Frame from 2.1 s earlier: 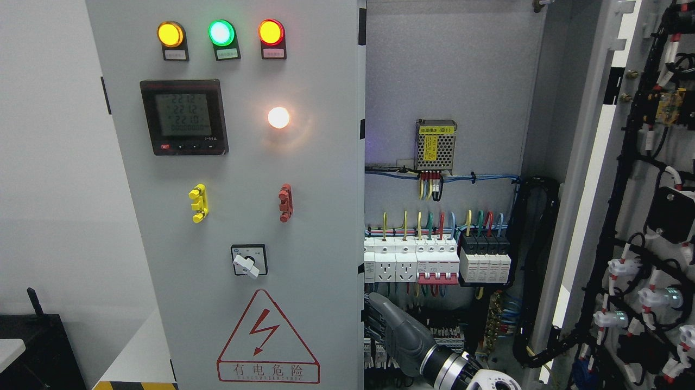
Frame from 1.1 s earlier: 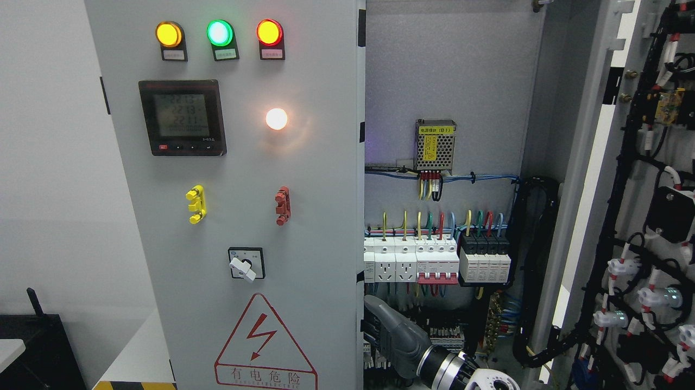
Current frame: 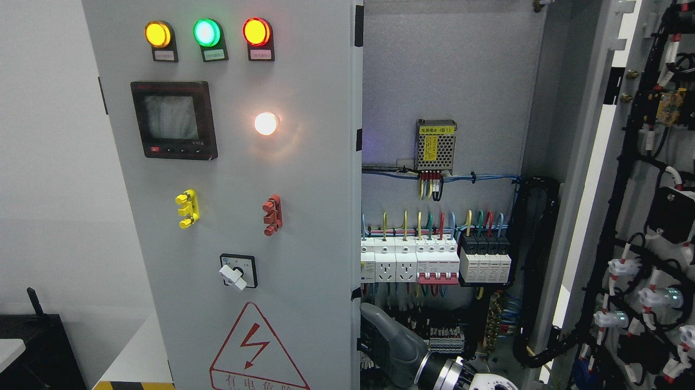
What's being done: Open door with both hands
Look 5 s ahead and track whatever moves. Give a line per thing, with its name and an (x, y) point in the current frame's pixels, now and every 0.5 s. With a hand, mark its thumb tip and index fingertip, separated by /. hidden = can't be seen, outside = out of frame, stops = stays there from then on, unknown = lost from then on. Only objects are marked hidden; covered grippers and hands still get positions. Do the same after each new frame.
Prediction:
grey cabinet door with meter and indicator lamps: (237, 193) (237, 193) (235, 194) (232, 195) (227, 196) (223, 197) (215, 198) (204, 198) (193, 199) (175, 201) (162, 201)
right robot hand: (361, 308)/(341, 324) (359, 317)/(339, 332) (353, 324)/(335, 342) (345, 329)/(328, 352) (340, 335)/(322, 359) (334, 341)/(315, 367) (324, 350)/(304, 373) (309, 361)/(289, 379) (294, 372)/(274, 385) (301, 383)/(263, 389) outside

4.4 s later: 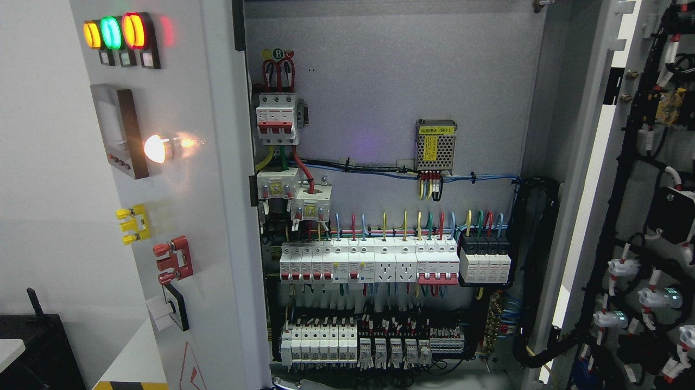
grey cabinet door with meter and indicator lamps: (177, 200) (165, 201) (152, 201) (145, 202) (136, 202) (126, 202) (116, 202) (107, 202) (96, 202) (83, 202) (70, 202)

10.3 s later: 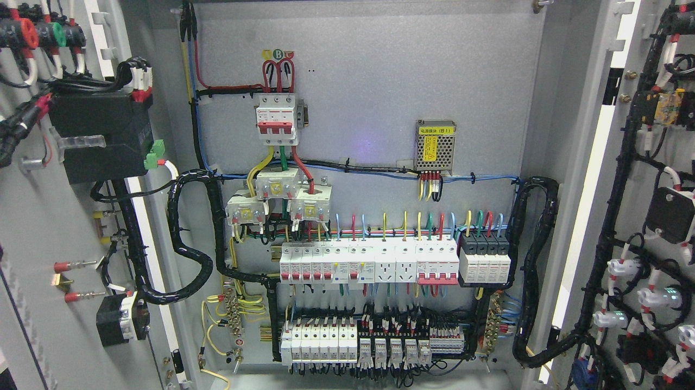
right robot hand: outside outside (543, 380)/(550, 369) (558, 375)/(563, 365) (580, 378)/(581, 363) (601, 385)/(599, 372) (618, 389)/(615, 379) (625, 389)/(621, 380) outside outside outside

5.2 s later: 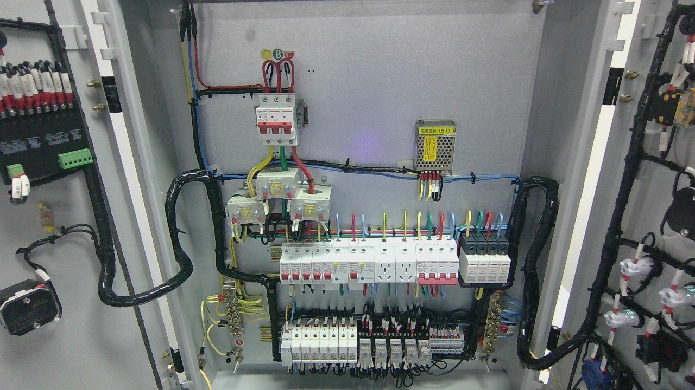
left robot hand: outside outside outside outside outside outside outside (5, 368)/(0, 375) (75, 382)/(65, 386) outside outside

